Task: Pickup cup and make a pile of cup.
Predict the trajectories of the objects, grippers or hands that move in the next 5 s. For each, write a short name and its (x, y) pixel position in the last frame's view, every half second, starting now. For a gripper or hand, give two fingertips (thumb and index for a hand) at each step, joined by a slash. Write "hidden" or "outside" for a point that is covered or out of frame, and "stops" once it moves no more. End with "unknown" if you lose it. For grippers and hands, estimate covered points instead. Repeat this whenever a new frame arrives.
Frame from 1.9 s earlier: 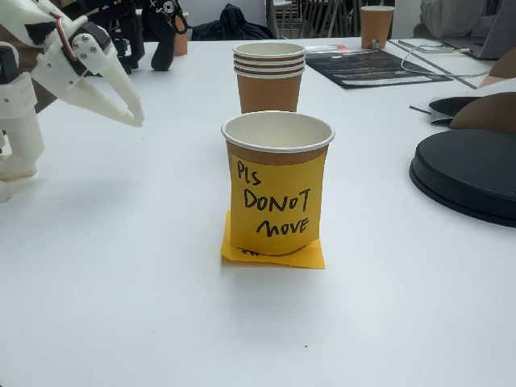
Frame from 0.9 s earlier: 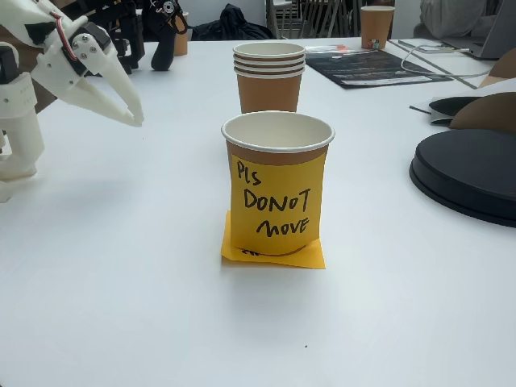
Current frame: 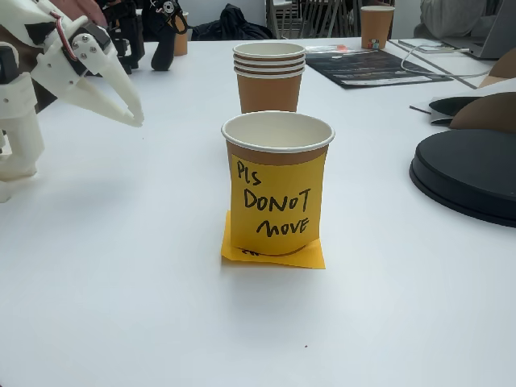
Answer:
white robot gripper: (139, 125)/(142, 121) (138, 126)/(142, 122) (138, 127)/(141, 122) (132, 132)/(136, 127) (143, 114)/(147, 109) (176, 85)/(180, 81) (202, 66)/(212, 57) (207, 66)/(242, 47) (202, 81)/(271, 53) (199, 94)/(269, 75) (210, 102)/(282, 88)
human hand: (98, 16)/(105, 27) (125, 17)/(135, 28) (151, 19)/(164, 28) (167, 12)/(183, 22) (175, 4)/(192, 4) (179, 1)/(194, 5) outside outside outside outside outside

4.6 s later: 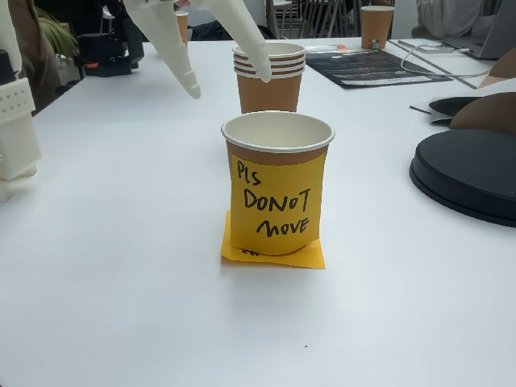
paper cup with yellow note: (277, 182) (277, 182) (277, 182) (277, 182) (277, 182) (277, 182) (274, 181) (270, 179) (266, 176) (272, 146) (275, 100)
white robot gripper: (198, 98)/(267, 81) (213, 103)/(286, 90) (205, 134)/(278, 128) (205, 149)/(278, 143) (211, 156)/(285, 148) (219, 169)/(293, 162) (221, 175)/(278, 170) (221, 178)/(248, 175) (222, 178)/(231, 176) (229, 154)/(236, 150) (233, 136)/(240, 131)
human hand: outside outside outside outside (198, 8)/(212, 15) (200, 17)/(214, 25) (202, 21)/(214, 29) (202, 21)/(214, 30) (202, 21)/(214, 30) outside outside

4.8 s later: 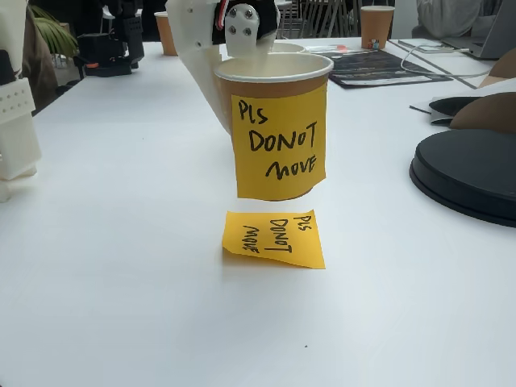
paper cup with yellow note: (276, 125) (273, 63) (271, 2) hidden hidden hidden (261, 2) (261, 5) (261, 10) (262, 15) (262, 20)
white robot gripper: (233, 136)/(240, 131) outside outside outside outside outside outside (228, 5)/(234, 1) (229, 11)/(234, 7) (229, 19)/(234, 15) (230, 26)/(235, 22)

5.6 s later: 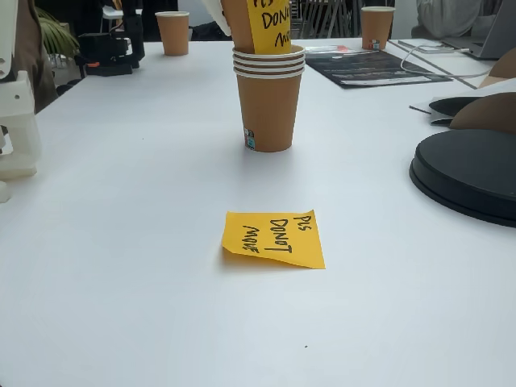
paper cup with yellow note: (260, 27) (262, 43) (264, 59) (266, 74) stops
white robot gripper: (229, 35)/(235, 31) (223, 39)/(248, 28) (218, 43)/(262, 26) (212, 47)/(276, 23) (204, 30)/(249, 0) (190, 24)/(216, 0) (176, 38)/(195, 0) (165, 46)/(179, 30) (147, 69)/(156, 61) (129, 94)/(133, 89) (123, 113)/(127, 109)
human hand: outside outside outside outside outside outside (164, 0)/(182, 2) (162, 0)/(180, 7) (162, 1)/(179, 7) (162, 4)/(178, 9) (162, 9)/(178, 19)

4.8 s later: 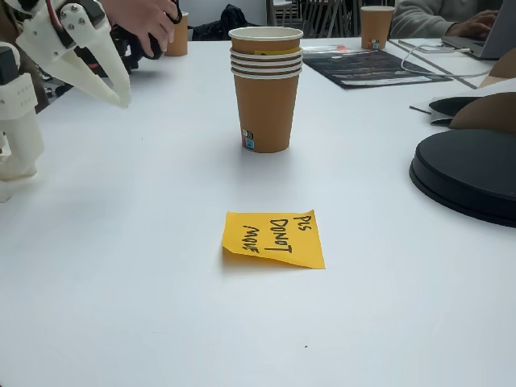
white robot gripper: (123, 106)/(127, 102) (123, 122)/(127, 118) (124, 130)/(127, 125) (124, 135)/(127, 130) stops
human hand: (161, 7)/(177, 16) (163, 13)/(178, 24) (162, 16)/(178, 27) (147, 27)/(162, 39) (71, 78)/(82, 91) (41, 99)/(51, 113) stops

